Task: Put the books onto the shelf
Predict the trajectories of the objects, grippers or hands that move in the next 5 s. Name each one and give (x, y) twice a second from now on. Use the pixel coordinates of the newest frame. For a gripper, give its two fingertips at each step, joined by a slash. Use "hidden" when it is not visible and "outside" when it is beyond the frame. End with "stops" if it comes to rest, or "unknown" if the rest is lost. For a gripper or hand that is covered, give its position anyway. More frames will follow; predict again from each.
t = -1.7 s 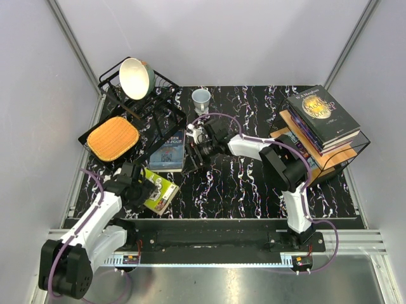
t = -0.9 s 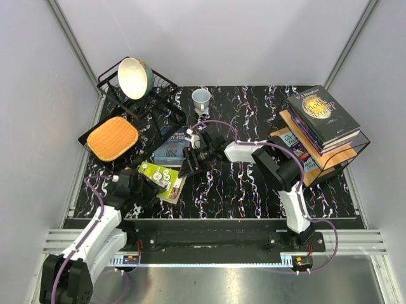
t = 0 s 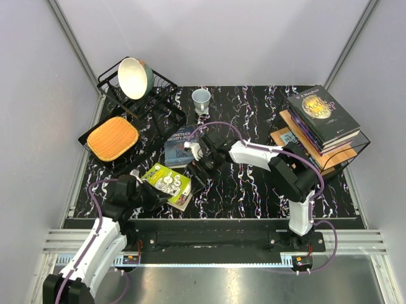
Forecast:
green paperback book: (167, 186) (174, 184) (178, 176) (194, 164) (216, 173) (217, 184) (220, 186) (220, 186) (259, 157) (274, 149) (284, 145)
robot's left gripper: (169, 197)/(170, 196) (174, 192)/(174, 191) (176, 186)/(177, 184) (175, 185)/(180, 179) (179, 166)/(188, 175) (200, 181)/(202, 187) (201, 186)/(202, 189) (199, 187)/(200, 190) (157, 157)/(176, 167) (156, 167)/(175, 174) (156, 168)/(175, 175)
robot's right gripper: (192, 192)/(200, 183) (194, 189)/(204, 186) (194, 184)/(203, 184) (203, 176)/(205, 174) (241, 177)/(241, 172) (241, 187)/(240, 182) (223, 184)/(220, 173) (209, 181)/(209, 178) (248, 149)/(250, 145) (265, 139)/(267, 136) (274, 137)/(276, 133)

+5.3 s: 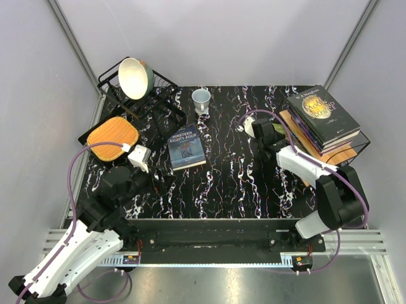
green paperback book: (286, 145) (287, 144) (289, 145) (294, 149) (297, 151) (300, 150) (303, 149) (306, 148) stops
robot's right gripper: (279, 138)/(281, 135) (281, 136)/(283, 133) (283, 137)/(286, 134) (284, 147)/(286, 144) (282, 154)/(290, 142) (276, 157)/(285, 146) (282, 158)/(290, 147) (289, 153)/(295, 145) (291, 149)/(295, 143) (290, 150)/(296, 139) (271, 145)/(279, 133)

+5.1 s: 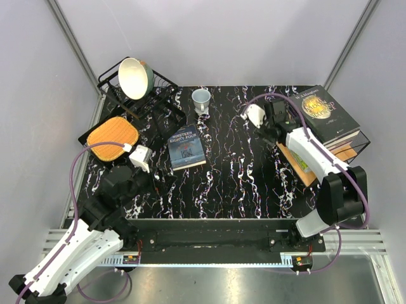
robot's left gripper: (157, 169)/(176, 176) (157, 169)/(176, 176) (157, 169)/(176, 176) (157, 169)/(176, 176) (160, 171)/(179, 176) (164, 172)/(182, 172) (168, 172)/(186, 169) (166, 172)/(183, 168) (163, 171)/(181, 166) (162, 166)/(179, 161) (173, 159)/(183, 155)
robot's right gripper: (270, 139)/(277, 129) (279, 149)/(281, 146) (292, 163)/(294, 160) (296, 167)/(298, 164) (271, 134)/(280, 126) (245, 146)/(255, 137) (239, 158)/(244, 151) (236, 158)/(241, 153) (209, 153)/(220, 151) (196, 147)/(209, 152) (193, 148)/(202, 152)

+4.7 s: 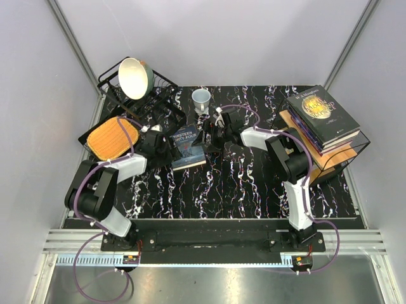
blue Nineteen Eighty-Four book: (187, 147) (194, 153) (206, 168) (216, 180) (219, 183) (219, 184) (218, 188) (215, 188) (214, 179) (213, 169) (213, 162)
robot's left gripper: (168, 161)/(181, 155) (177, 160)/(187, 156) (171, 158)/(186, 157) (175, 174)/(188, 177) (177, 181)/(187, 186) (180, 184)/(191, 190) (186, 182)/(196, 192) (200, 186)/(201, 187) (198, 178)/(199, 177) (203, 173)/(204, 171) (205, 164)/(205, 162)
robot's right gripper: (193, 146)/(205, 152) (200, 154)/(202, 154) (222, 167)/(222, 166) (232, 181)/(232, 180) (234, 180)/(234, 179) (233, 179)/(233, 178) (233, 186)/(233, 185) (235, 184)/(234, 182) (239, 169)/(240, 147) (235, 186)/(229, 164) (227, 165)/(226, 164)

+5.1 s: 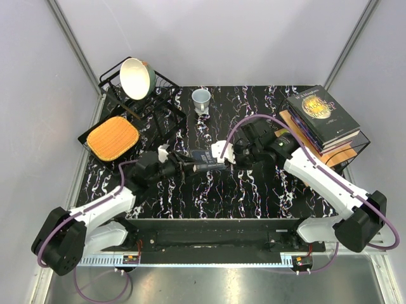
blue Nineteen Eighty-Four book: (213, 160) (253, 163) (271, 154) (284, 107) (337, 86) (335, 104) (332, 114) (331, 115) stops
robot's left gripper: (204, 166)/(204, 161) (168, 157)/(180, 154) (173, 173)/(185, 171) (175, 172)/(187, 171) (173, 173)/(185, 174) stops
robot's right gripper: (228, 166)/(227, 164) (265, 160)/(266, 158) (274, 152)/(275, 149) (285, 105)/(286, 102) (338, 88)/(341, 86) (334, 107)/(336, 105) (326, 118)/(330, 114) (314, 127)/(328, 112) (306, 125)/(321, 111) (303, 122)/(317, 111) (302, 116)/(312, 108)

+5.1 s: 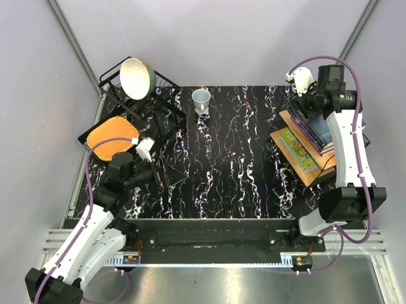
robot's left gripper: (173, 174)/(186, 175) (174, 175)/(186, 175) (172, 173)/(185, 176) (172, 172)/(185, 178) (172, 172)/(185, 178) (172, 172)/(185, 178) (170, 171)/(183, 177) (151, 163)/(166, 171) (129, 157)/(149, 166) (109, 156)/(132, 163) (108, 156)/(132, 162)
robot's right gripper: (301, 115)/(312, 108) (298, 113)/(310, 104) (329, 118)/(338, 114) (333, 143)/(336, 142) (333, 144)/(336, 143) (335, 141)/(339, 140) (324, 129)/(332, 125) (289, 124)/(305, 113) (298, 113)/(320, 107) (318, 102)/(346, 104) (320, 103)/(348, 107)

